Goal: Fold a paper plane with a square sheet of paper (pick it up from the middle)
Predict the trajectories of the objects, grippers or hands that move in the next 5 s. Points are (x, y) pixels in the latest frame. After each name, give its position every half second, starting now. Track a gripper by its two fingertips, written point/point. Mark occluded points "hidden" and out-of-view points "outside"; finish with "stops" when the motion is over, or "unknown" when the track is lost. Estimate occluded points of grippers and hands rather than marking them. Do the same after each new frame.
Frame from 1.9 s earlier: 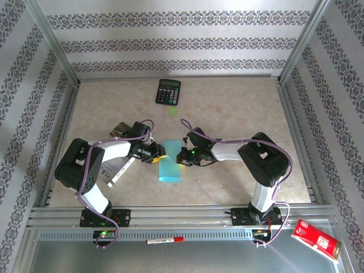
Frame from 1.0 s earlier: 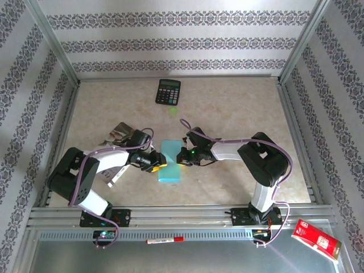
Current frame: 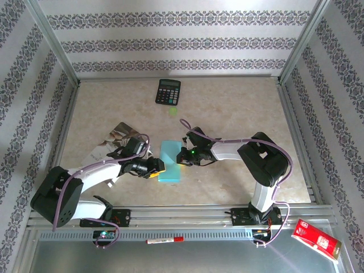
robot's left gripper: (160, 173)/(165, 170) (155, 172)/(161, 169) (163, 165)/(166, 163) (164, 166)/(165, 165) (163, 167)/(163, 167) (161, 168)/(161, 168) stops
robot's right gripper: (179, 163)/(179, 163) (179, 163)/(179, 163) (179, 163)/(179, 163) (179, 163)/(179, 163) (179, 163)/(179, 163) (179, 163)/(179, 163) (179, 163)/(179, 163) (175, 156)/(175, 156) (160, 158)/(160, 158) (160, 156)/(160, 156) (160, 155)/(160, 155)

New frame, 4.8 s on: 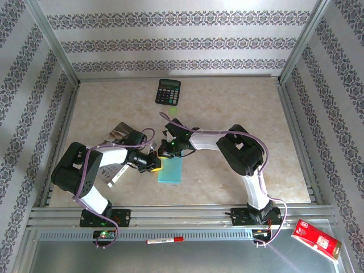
brown and white booklet: (115, 154) (115, 154) (115, 154) (115, 154) (115, 154) (115, 154) (115, 154) (114, 155) (110, 159) (106, 161) (104, 163)
robot's left gripper: (161, 170)/(161, 170) (161, 170)/(161, 170) (161, 170)/(161, 170) (161, 170)/(161, 170) (161, 170)/(161, 170) (157, 164)/(161, 163) (164, 156)/(164, 156) (163, 160)/(163, 160) (160, 167)/(160, 167) (158, 174)/(158, 174) (155, 181)/(155, 181)
robot's right gripper: (160, 156)/(160, 156) (160, 150)/(160, 150) (163, 138)/(163, 138) (168, 130)/(168, 130) (162, 147)/(162, 147) stops

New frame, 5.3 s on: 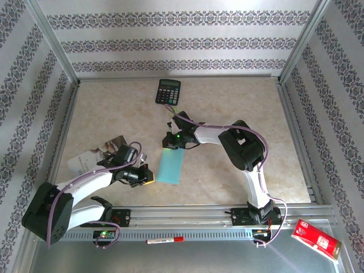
light blue folded paper: (170, 163) (174, 163) (175, 163) stops
robot's left gripper: (154, 180)/(154, 180) (165, 163)/(165, 162) (168, 161)/(168, 161) (168, 163)/(168, 163) (168, 170)/(168, 170) (168, 177)/(168, 177) (165, 187)/(165, 187) (170, 173)/(170, 173) (167, 174)/(167, 174) stops
robot's right gripper: (164, 147)/(164, 147) (165, 149)/(165, 149) (165, 149)/(165, 149) (166, 149)/(166, 149) (166, 149)/(166, 149) (166, 149)/(166, 149) (166, 150)/(166, 150) (166, 150)/(166, 150) (166, 150)/(166, 150) (165, 147)/(166, 147) (165, 155)/(166, 155)

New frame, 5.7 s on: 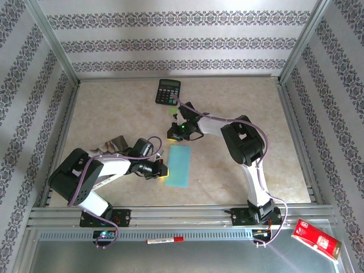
robot's left gripper: (168, 175)/(168, 175) (172, 162)/(173, 161) (172, 165)/(172, 165) stops
robot's right gripper: (168, 138)/(169, 138) (188, 156)/(192, 156) (184, 180)/(190, 182) (184, 181)/(189, 183) (184, 181)/(188, 182) (183, 180)/(187, 182) (176, 176)/(180, 178) (177, 175)/(183, 177) (178, 167)/(185, 170) (181, 164)/(186, 166) (185, 162)/(185, 162)

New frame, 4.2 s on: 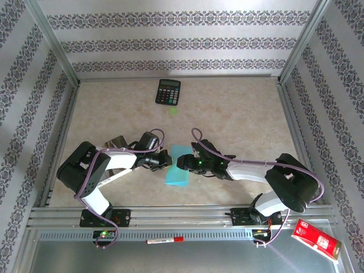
robot's left gripper: (172, 165)/(172, 165) (172, 165)/(172, 165) (167, 163)/(174, 162) (173, 174)/(185, 186) (183, 177)/(187, 182) (186, 179)/(186, 179) (189, 175)/(189, 175) (184, 175)/(184, 175) (181, 172)/(181, 172) (178, 169)/(178, 169) (177, 169)/(177, 169)
robot's right gripper: (178, 164)/(185, 166) (183, 164)/(186, 166) (187, 164)/(187, 164) (189, 164)/(189, 164) (189, 165)/(189, 165) (190, 161)/(194, 164) (196, 151)/(199, 153) (187, 157)/(187, 157) (188, 158)/(188, 158) stops

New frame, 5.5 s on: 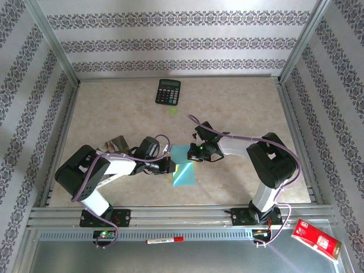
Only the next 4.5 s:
robot's right gripper: (189, 159)/(189, 159) (189, 159)/(189, 159) (189, 159)/(189, 159) (188, 157)/(189, 158) (185, 165)/(185, 165) (174, 177)/(174, 177) (173, 178)/(173, 178) (173, 179)/(173, 179) (172, 182)/(172, 182) (171, 186)/(171, 186)

